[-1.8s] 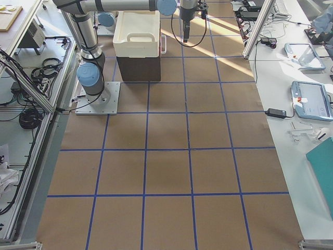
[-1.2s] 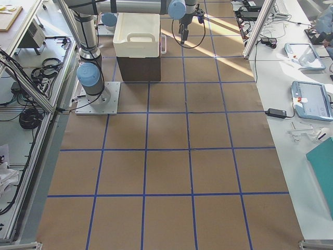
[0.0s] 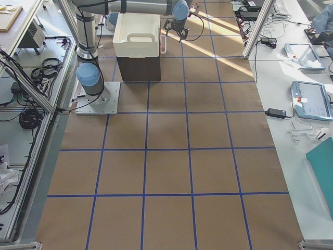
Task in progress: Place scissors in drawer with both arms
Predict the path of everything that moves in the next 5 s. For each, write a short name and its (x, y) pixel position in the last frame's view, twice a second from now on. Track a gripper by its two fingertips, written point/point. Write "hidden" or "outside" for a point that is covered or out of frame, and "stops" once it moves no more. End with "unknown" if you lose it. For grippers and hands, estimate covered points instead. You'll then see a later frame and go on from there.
wooden drawer with white handle: (147, 46) (147, 46) (147, 46) (147, 46) (147, 46) (148, 46) (149, 46) (154, 46) (159, 46) (163, 46) (166, 47)
robot's left gripper: outside outside outside outside (198, 0)/(188, 2) (200, 4)/(190, 5) (201, 7)/(191, 8) (200, 9)/(191, 9) (200, 8)/(191, 9) stops
robot's right gripper: (167, 37)/(179, 43) (168, 40)/(180, 44) (167, 43)/(178, 46) (165, 43)/(176, 47) (163, 44)/(175, 48) (163, 46)/(173, 50) (165, 48)/(173, 50) (170, 47)/(178, 49) (175, 47)/(182, 48) (179, 47)/(186, 49) (182, 48)/(189, 50)

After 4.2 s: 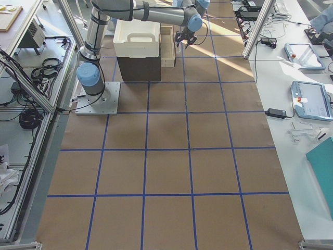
wooden drawer with white handle: (161, 46) (164, 47) (167, 47) (170, 47) (172, 47) stops
robot's left gripper: (199, 9)/(191, 9) (198, 9)/(191, 10) (197, 9)/(193, 9) (200, 8)/(196, 8) (200, 6)/(196, 5) (198, 6)/(194, 6) (194, 10)/(190, 9) (189, 14)/(185, 14) (184, 18)/(180, 18) (179, 27)/(175, 27) (176, 32)/(172, 32)
robot's right gripper: (177, 47)/(184, 48) (180, 48)/(187, 49) (183, 49)/(190, 50) (186, 49)/(193, 50) (188, 49)/(196, 50) (190, 50)/(197, 51) (191, 50)/(198, 51) (191, 47)/(200, 48) (193, 38)/(206, 39) (187, 32)/(201, 35) (176, 29)/(187, 36)

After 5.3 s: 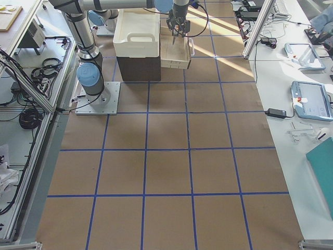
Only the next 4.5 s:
orange-handled scissors: (175, 34) (176, 41) stops
robot's left gripper: (177, 36)/(173, 35) (179, 38)/(173, 38) (185, 29)/(173, 30) (189, 16)/(179, 19) (188, 0)/(182, 5) outside outside outside outside outside
robot's right gripper: (174, 28)/(183, 37) (177, 29)/(182, 38) (180, 30)/(183, 40) (180, 30)/(182, 39) (180, 30)/(181, 39) (181, 30)/(182, 40) stops

